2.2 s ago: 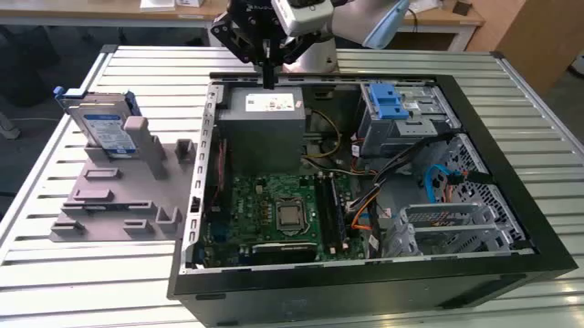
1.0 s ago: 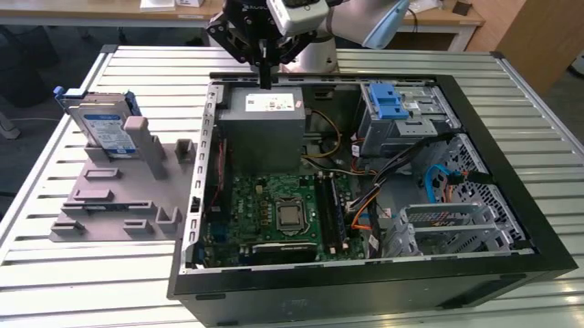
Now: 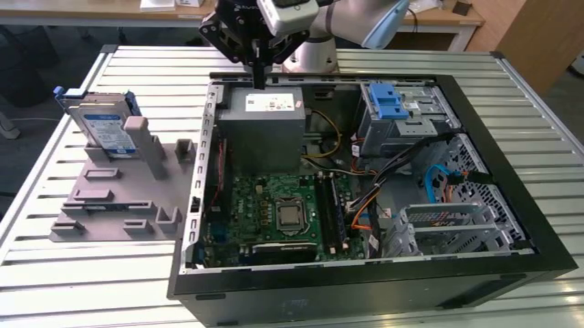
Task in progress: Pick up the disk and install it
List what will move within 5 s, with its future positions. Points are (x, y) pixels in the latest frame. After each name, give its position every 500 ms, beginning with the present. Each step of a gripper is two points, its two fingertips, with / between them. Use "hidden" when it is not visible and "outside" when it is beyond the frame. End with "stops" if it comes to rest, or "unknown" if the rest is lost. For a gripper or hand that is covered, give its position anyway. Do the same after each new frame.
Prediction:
gripper: (262, 88)/(262, 88) (259, 88)/(259, 88) (256, 88)/(256, 88) (254, 88)/(253, 88) (251, 89)/(250, 88) (248, 89)/(248, 89) (245, 89)/(244, 89) (242, 89)/(241, 89) (238, 89)/(237, 89) (232, 87)/(232, 87) (227, 84)/(227, 84)

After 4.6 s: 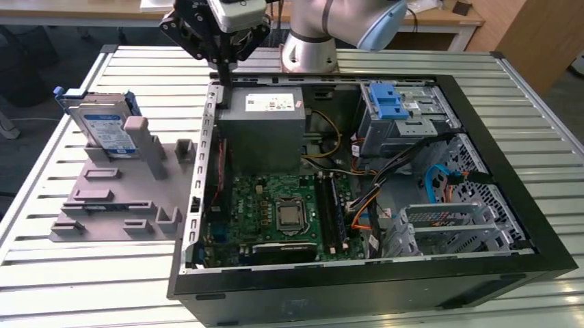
gripper: (231, 86)/(231, 86) (226, 84)/(226, 84) (219, 82)/(219, 82) (212, 80)/(211, 80) (202, 79)/(202, 79) (194, 78)/(193, 78) (187, 78)/(186, 78) (181, 78)/(180, 78) (175, 77)/(174, 77) (169, 77)/(168, 77) (162, 77)/(162, 77)

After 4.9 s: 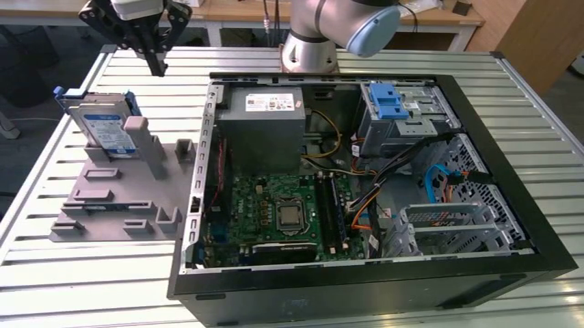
gripper: (163, 77)/(163, 77) (156, 77)/(155, 77) (148, 77)/(147, 77) (140, 77)/(140, 77) (134, 77)/(133, 77) (128, 77)/(127, 77) (122, 77)/(122, 77) (116, 77)/(116, 77) (111, 77)/(110, 77) (105, 76)/(105, 76) (98, 76)/(97, 76)

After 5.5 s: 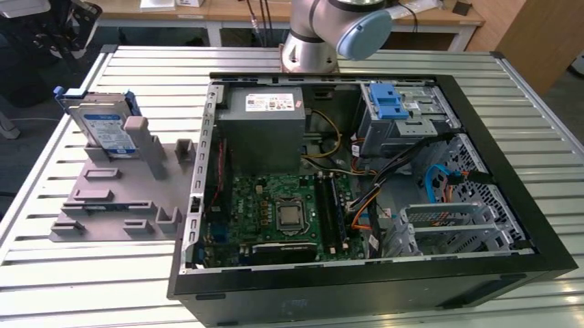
gripper: (88, 76)/(87, 76) (80, 76)/(80, 76) (74, 76)/(73, 76) (68, 76)/(68, 76) (62, 77)/(62, 77) (57, 77)/(56, 77) (50, 77)/(49, 77) (49, 77)/(49, 77) (58, 77)/(58, 77) stops

